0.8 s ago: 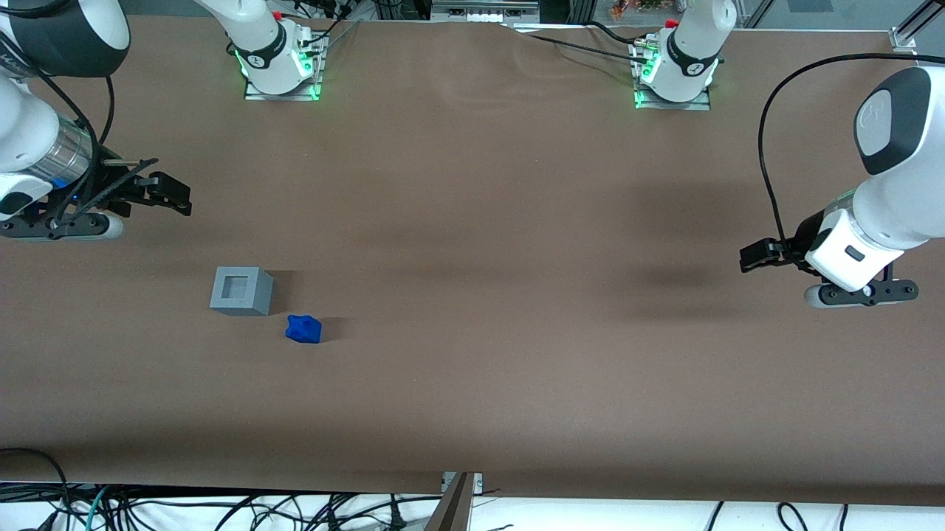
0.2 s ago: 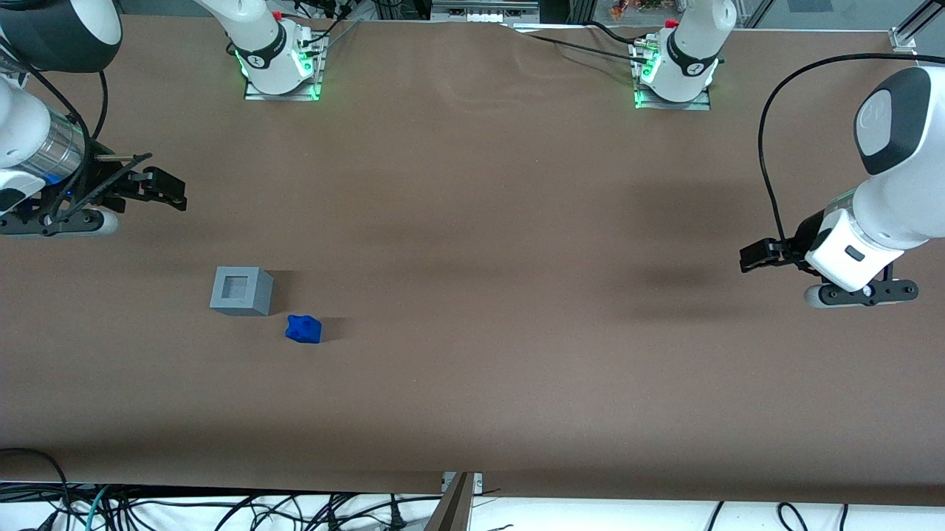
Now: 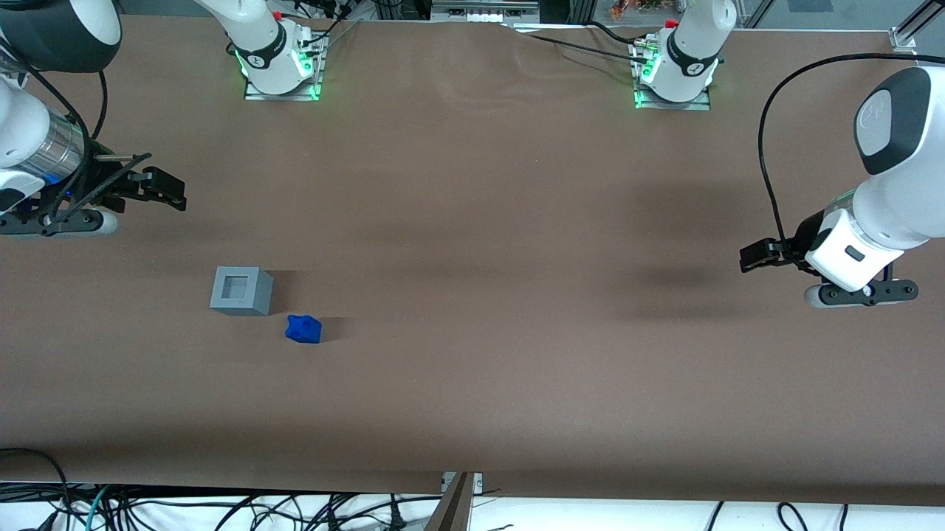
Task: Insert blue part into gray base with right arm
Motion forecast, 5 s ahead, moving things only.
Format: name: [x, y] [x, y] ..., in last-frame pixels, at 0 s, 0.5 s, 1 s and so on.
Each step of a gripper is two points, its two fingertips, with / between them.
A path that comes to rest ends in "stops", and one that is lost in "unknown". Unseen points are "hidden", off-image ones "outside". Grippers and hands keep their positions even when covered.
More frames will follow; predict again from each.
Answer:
blue part: [303, 329] [303, 329] [303, 329] [303, 329] [303, 329] [303, 329] [302, 329] [298, 328] [251, 306] [238, 297] [225, 289]
gripper: [125, 208]/[181, 206] [125, 208]/[181, 205] [126, 207]/[181, 205] [141, 224]/[194, 221] [231, 295]/[274, 297] [276, 320]/[316, 323] [283, 325]/[318, 328] [286, 327]/[307, 328] [226, 303]/[249, 302] [213, 293]/[235, 291] [204, 288]/[227, 286]

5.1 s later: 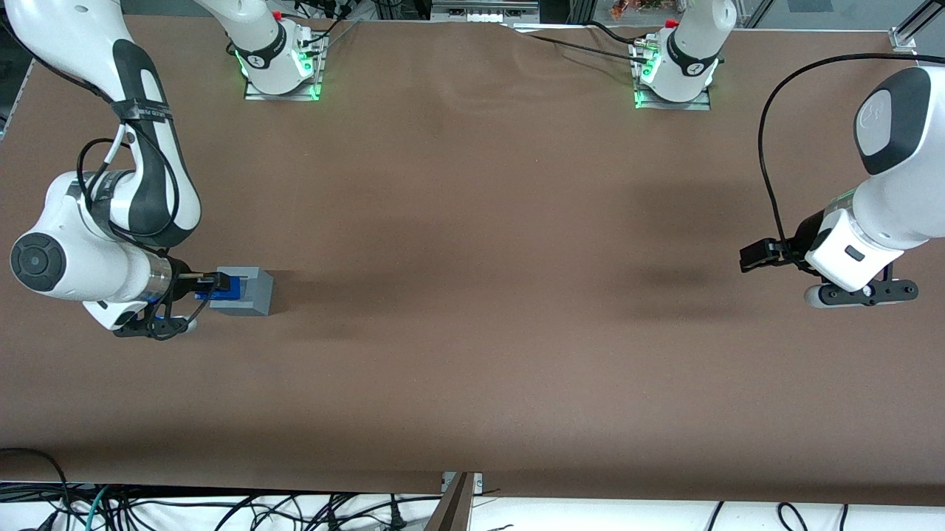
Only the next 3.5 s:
gripper: [205, 288]/[227, 286] [208, 287]/[229, 285] [209, 285]/[231, 284] [209, 286]/[231, 285] [211, 287]/[233, 287] [211, 289]/[233, 288] [203, 292]/[241, 292] [185, 292]/[227, 292]

